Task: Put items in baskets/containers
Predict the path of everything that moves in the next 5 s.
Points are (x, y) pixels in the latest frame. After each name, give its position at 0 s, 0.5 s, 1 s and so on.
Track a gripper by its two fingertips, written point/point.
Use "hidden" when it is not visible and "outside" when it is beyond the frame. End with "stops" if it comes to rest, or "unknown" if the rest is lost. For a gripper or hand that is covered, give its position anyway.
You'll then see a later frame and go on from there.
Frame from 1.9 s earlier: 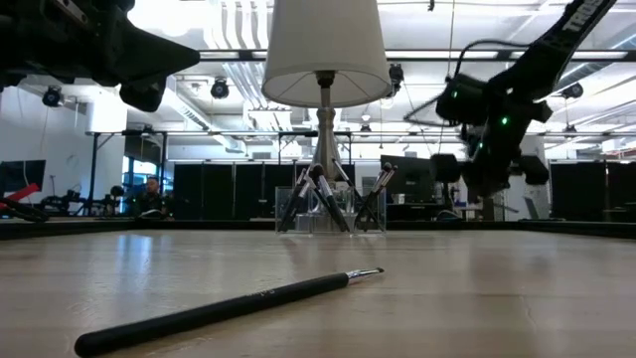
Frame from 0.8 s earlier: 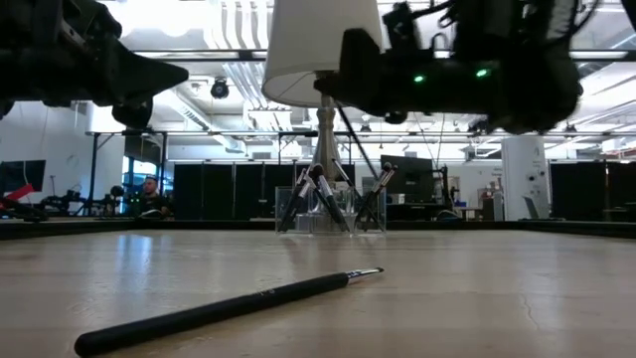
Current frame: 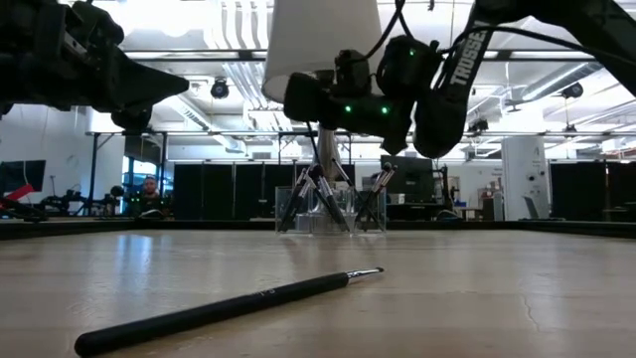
black makeup brush with silver ferrule: (229, 308) (229, 308) (229, 308) (229, 308) (229, 308) (229, 308) (229, 308) (229, 308) (229, 308) (208, 295) (183, 279)
black makeup brush: (316, 154) (329, 175) (335, 187) (332, 193) (331, 194) (331, 194) (331, 194) (331, 194) hidden hidden hidden
robot's left gripper: (187, 85)/(187, 85) (187, 85)/(187, 85) (187, 85)/(187, 85) (187, 85)/(187, 85) (187, 87)/(187, 87) (187, 98)/(187, 98) (209, 126)/(209, 126) (278, 186)/(278, 186) (352, 243)/(364, 244) (344, 266)/(360, 274) (291, 311)/(292, 313)
robot's right gripper: (296, 100)/(296, 100) (308, 122)/(308, 122) (313, 137)/(319, 138) (317, 130)/(320, 131) (324, 148)/(324, 148) (362, 153)/(362, 153) (438, 119)/(438, 119) (448, 129)/(448, 129) stops

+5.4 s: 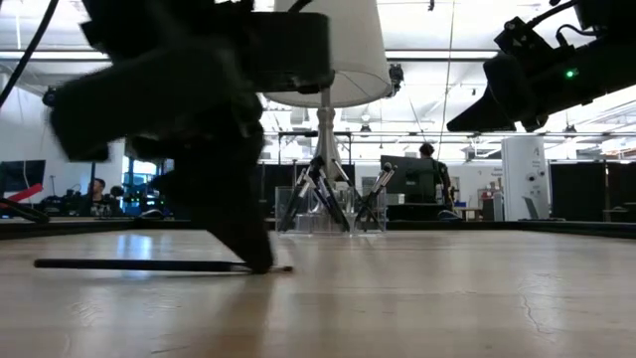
black makeup brush with silver ferrule: (163, 266) (131, 262) (117, 266) (114, 266) (111, 266) (111, 265) (112, 261) (115, 252) (121, 240) (132, 227) (115, 254)
robot's left gripper: (261, 265)/(261, 265) (216, 252)/(216, 252) (229, 245)/(229, 245) (240, 238)/(239, 246) (233, 250)/(231, 260) (210, 253)/(208, 263) (225, 257)/(224, 264) (220, 263)/(220, 263) (216, 232)/(216, 232) (213, 190)/(213, 190) (203, 236)/(203, 236)

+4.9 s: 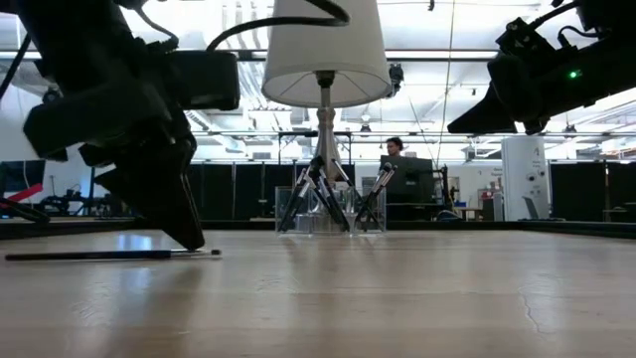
black makeup brush with silver ferrule: (113, 255) (121, 251) (125, 249) (126, 249) (133, 236) (150, 215) (201, 171) (252, 127) (270, 130) (281, 139) (287, 161)
robot's left gripper: (196, 242)/(196, 242) (210, 229)/(210, 233) (222, 229)/(223, 233) (209, 244)/(209, 249) (208, 247)/(208, 247) (222, 184)/(222, 184) (249, 112)/(249, 112) (256, 87)/(256, 87) (270, 88)/(270, 88) (277, 95)/(277, 95) (286, 123)/(286, 123)

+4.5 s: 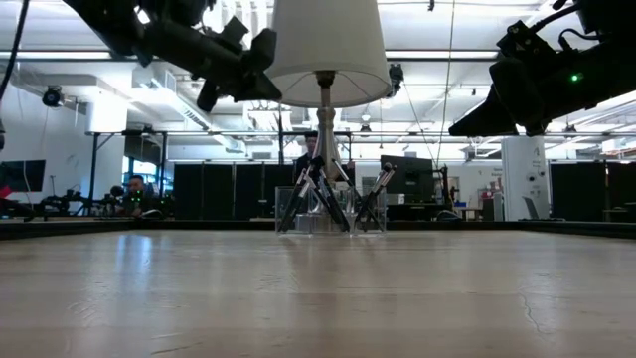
black makeup brush with silver ferrule: (281, 139) (287, 161) (292, 183) (293, 189) (293, 192) stops
robot's left gripper: (277, 95)/(277, 95) (286, 123)/(286, 123) (296, 147)/(296, 147) (290, 151)/(290, 151) (269, 141)/(274, 140) (232, 129)/(235, 129) (202, 115)/(202, 115) (185, 101)/(185, 101) (181, 99)/(181, 99) (175, 106)/(175, 106) (177, 116)/(177, 116)
robot's right gripper: (450, 133)/(450, 133) (450, 133)/(450, 133) (450, 133)/(450, 133) (450, 133)/(450, 133) (450, 133)/(450, 133) (450, 143)/(450, 143) (463, 100)/(463, 100) (490, 85)/(490, 85) (503, 70)/(503, 70) (492, 82)/(492, 82) (494, 86)/(494, 86)

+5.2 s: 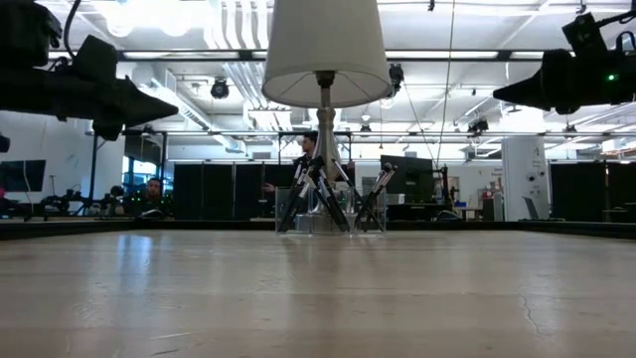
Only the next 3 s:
robot's left gripper: (177, 121)/(177, 121) (167, 112)/(167, 112) stops
robot's right gripper: (494, 95)/(494, 95) (494, 108)/(494, 108) stops

